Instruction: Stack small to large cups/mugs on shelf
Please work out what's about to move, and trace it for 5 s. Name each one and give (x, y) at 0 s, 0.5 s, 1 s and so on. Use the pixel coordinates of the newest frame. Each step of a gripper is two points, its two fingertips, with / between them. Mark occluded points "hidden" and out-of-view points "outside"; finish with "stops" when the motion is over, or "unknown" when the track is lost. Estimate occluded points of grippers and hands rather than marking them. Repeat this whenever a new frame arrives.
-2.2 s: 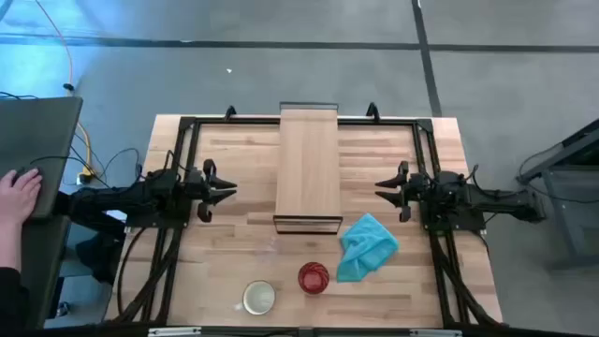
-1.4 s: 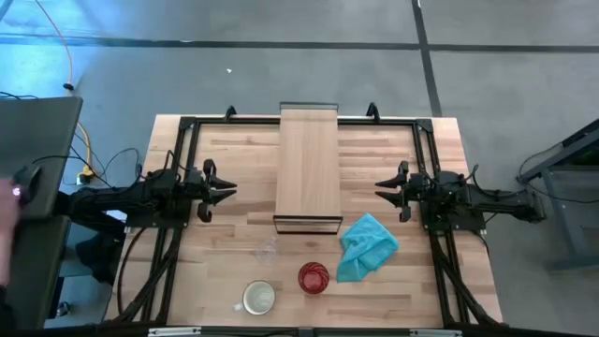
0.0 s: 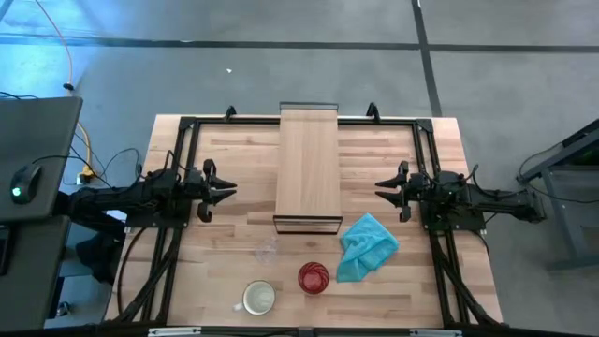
robot's left gripper: (237, 187)/(237, 191) (236, 185)/(236, 190) (231, 183)/(231, 188) (232, 187)/(231, 191) (234, 182)/(234, 186) (237, 191)/(236, 195) (238, 186)/(237, 191) (233, 198)/(231, 203) (256, 215)/(254, 219) (249, 224)/(248, 228) (255, 237)/(256, 241)
robot's right gripper: (375, 192)/(375, 185) (375, 192)/(375, 185) (375, 191)/(375, 185) (375, 192)/(374, 185) (375, 191)/(374, 186) (375, 191)/(374, 185) (380, 180)/(381, 173) (381, 178)/(382, 171) (389, 184)/(387, 176) (378, 170)/(379, 163) (371, 169)/(372, 162)

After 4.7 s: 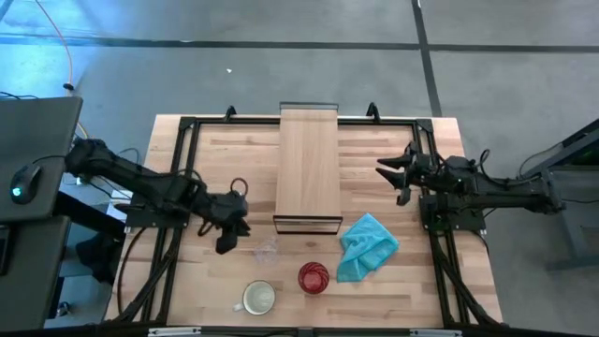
clear plastic cup: (267, 251) (267, 251) (267, 251) (267, 251) (267, 251) (267, 251) (264, 250) (260, 248) (256, 241) (260, 216) (283, 184)
robot's left gripper: (250, 232)/(250, 237) (256, 238)/(257, 243) (255, 243)/(256, 248) (257, 242)/(258, 246) (259, 242)/(260, 246) (260, 241)/(261, 245) (261, 242)/(262, 246) (256, 241)/(256, 241) (250, 228)/(250, 228) (254, 198)/(254, 198) (281, 168)/(281, 168)
robot's right gripper: (374, 168)/(375, 161) (369, 171)/(371, 164) (369, 173)/(370, 166) (369, 173)/(370, 166) (369, 173)/(370, 166) (369, 174)/(370, 167) (369, 175)/(370, 168) (369, 175)/(370, 168) (369, 176)/(370, 169) (369, 179)/(370, 172) (371, 184)/(373, 179)

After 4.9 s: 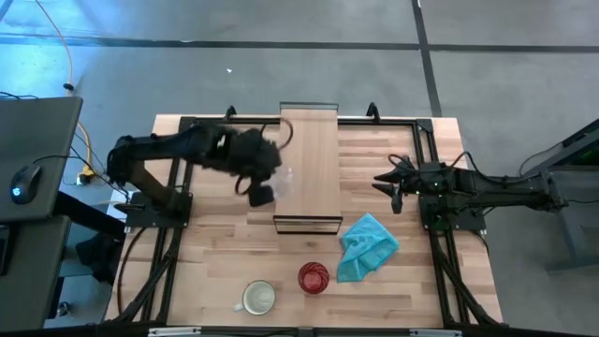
clear plastic cup: (280, 183) (297, 188) (303, 190) (308, 192) (308, 194) stops
robot's left gripper: (276, 171)/(276, 171) (292, 176)/(292, 176) (302, 176)/(302, 176) (305, 181)/(305, 181) (305, 183)/(305, 183) (306, 187)/(306, 187) (307, 186)/(307, 186) (307, 183)/(307, 183) (306, 182)/(306, 182) (304, 183)/(304, 183) (305, 185)/(305, 187)

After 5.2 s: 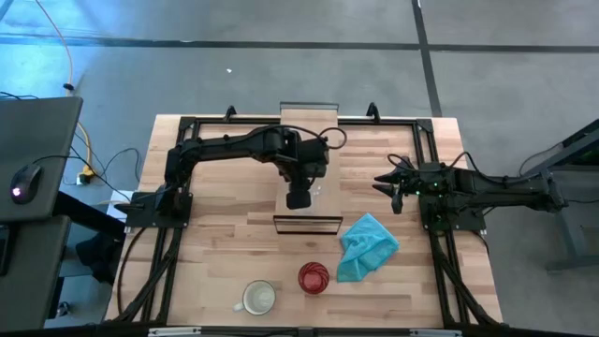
robot's left gripper: (306, 184)/(307, 188) (310, 174)/(310, 181) (287, 185)/(287, 192) (273, 215)/(271, 224) (262, 216)/(261, 224) (251, 215)/(250, 222) (250, 212)/(250, 219) (247, 207)/(247, 214) stops
robot's right gripper: (371, 185)/(373, 179) (371, 186)/(373, 180) (369, 189)/(370, 183) (372, 203)/(369, 196) (356, 222)/(354, 215) (338, 240)/(338, 233) (323, 265)/(324, 257) (320, 260)/(322, 253) (318, 270)/(320, 262) stops

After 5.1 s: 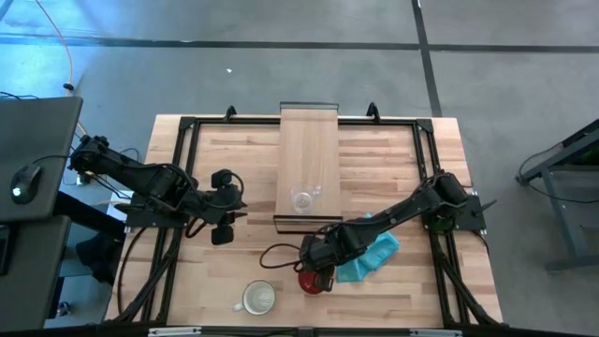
red translucent cup: (314, 278) (316, 276) (316, 274) (313, 262) (308, 247) (303, 232) (300, 211) (306, 166) (312, 129) stops
robot's right gripper: (317, 268)/(319, 260) (317, 264)/(318, 262) (318, 262)/(318, 262) (314, 249)/(314, 249) (310, 222)/(310, 222) (310, 211)/(310, 211) (305, 192)/(305, 192) (315, 152)/(315, 152) (325, 112)/(325, 112) (319, 111)/(319, 111) (325, 119)/(325, 119)

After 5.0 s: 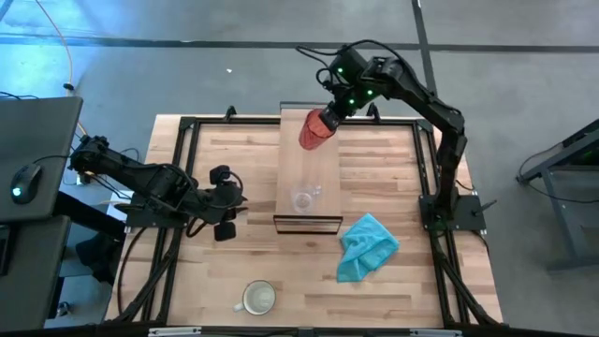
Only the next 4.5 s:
red translucent cup: (316, 130) (314, 134) (311, 139) (308, 143) (309, 149) (310, 155) stops
robot's right gripper: (325, 119)/(325, 119) (323, 126)/(323, 126) (319, 127)/(319, 127) (315, 132)/(315, 132) (319, 135)/(319, 135) (316, 143)/(316, 143) (316, 143)/(316, 143) (314, 147)/(317, 144) (312, 141)/(314, 138) (315, 137)/(318, 133)

